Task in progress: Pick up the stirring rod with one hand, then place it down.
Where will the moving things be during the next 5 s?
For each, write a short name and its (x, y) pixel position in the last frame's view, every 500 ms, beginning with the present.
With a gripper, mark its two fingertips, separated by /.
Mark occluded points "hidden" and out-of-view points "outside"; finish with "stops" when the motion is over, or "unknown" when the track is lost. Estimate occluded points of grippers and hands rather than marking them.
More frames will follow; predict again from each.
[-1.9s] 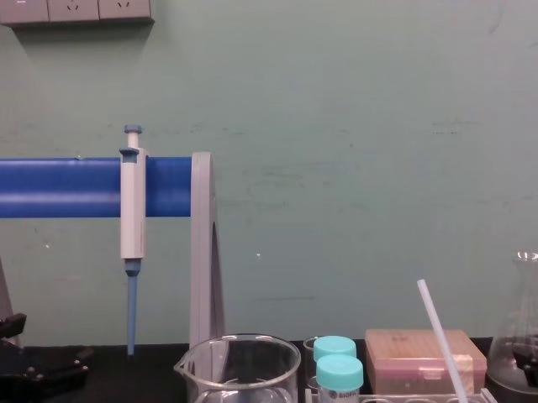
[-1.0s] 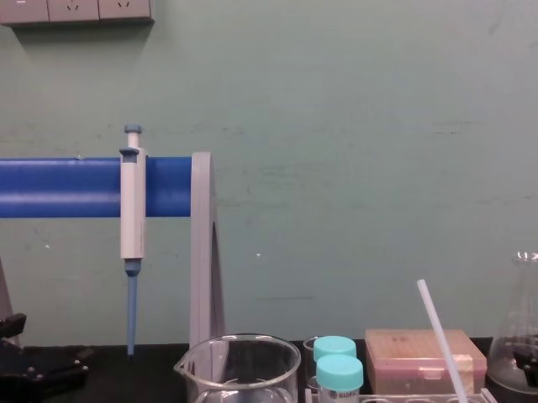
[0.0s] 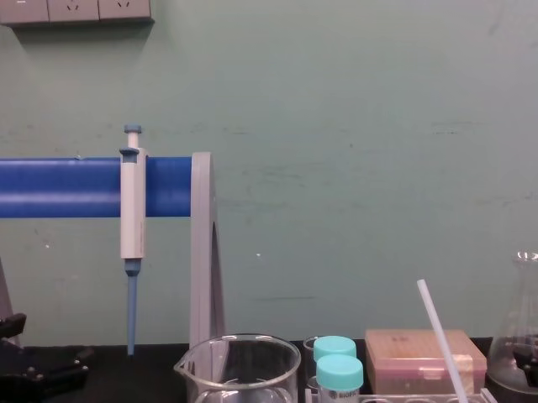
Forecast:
translucent white stirring rod: (460, 391) (460, 391) (460, 391) (460, 391) (460, 391) (460, 391) (460, 391) (461, 391) (461, 389) (460, 375) (462, 324)
right black gripper: (516, 353)/(536, 343) (521, 350)/(536, 341) outside outside (421, 347)/(467, 333) (413, 344)/(461, 327) (421, 341)/(451, 329) (436, 338)/(447, 333) (441, 336)/(445, 332) (441, 320)/(445, 316) (446, 267)/(451, 263)

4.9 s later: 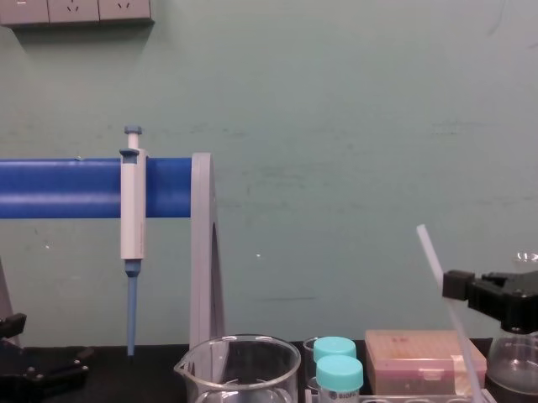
translucent white stirring rod: (463, 342) (458, 255) (455, 193) (456, 177) (455, 181) (454, 184) (454, 186) (456, 188) (456, 189) (455, 189) (455, 203)
right black gripper: (446, 285)/(450, 281) (450, 195)/(455, 192) (453, 133)/(457, 129) (455, 118)/(459, 114) (453, 121)/(457, 118) (451, 124)/(455, 121) (451, 126)/(455, 123) (452, 128)/(456, 124) (452, 128)/(456, 125) (451, 128)/(455, 125) (451, 143)/(455, 139)

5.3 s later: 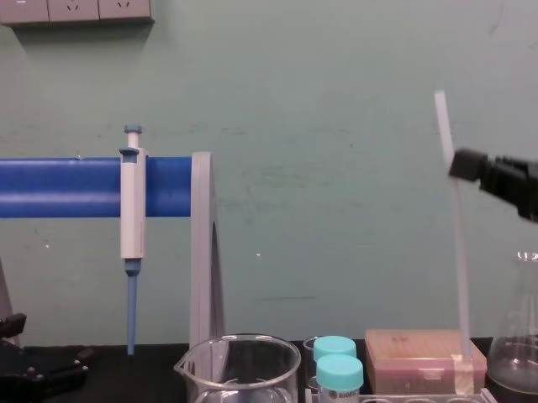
translucent white stirring rod: (458, 224) (461, 262) (464, 299) (466, 334) (465, 361) (468, 372) (459, 376) (446, 382) stops
right black gripper: (453, 164)/(457, 160) (455, 203)/(459, 199) (456, 242)/(461, 238) (457, 279)/(462, 274) (454, 308)/(459, 303) (453, 322)/(458, 317) (448, 321)/(464, 309) (442, 319)/(475, 296) (519, 364)/(536, 340) (525, 385)/(536, 369) (525, 385)/(536, 369)

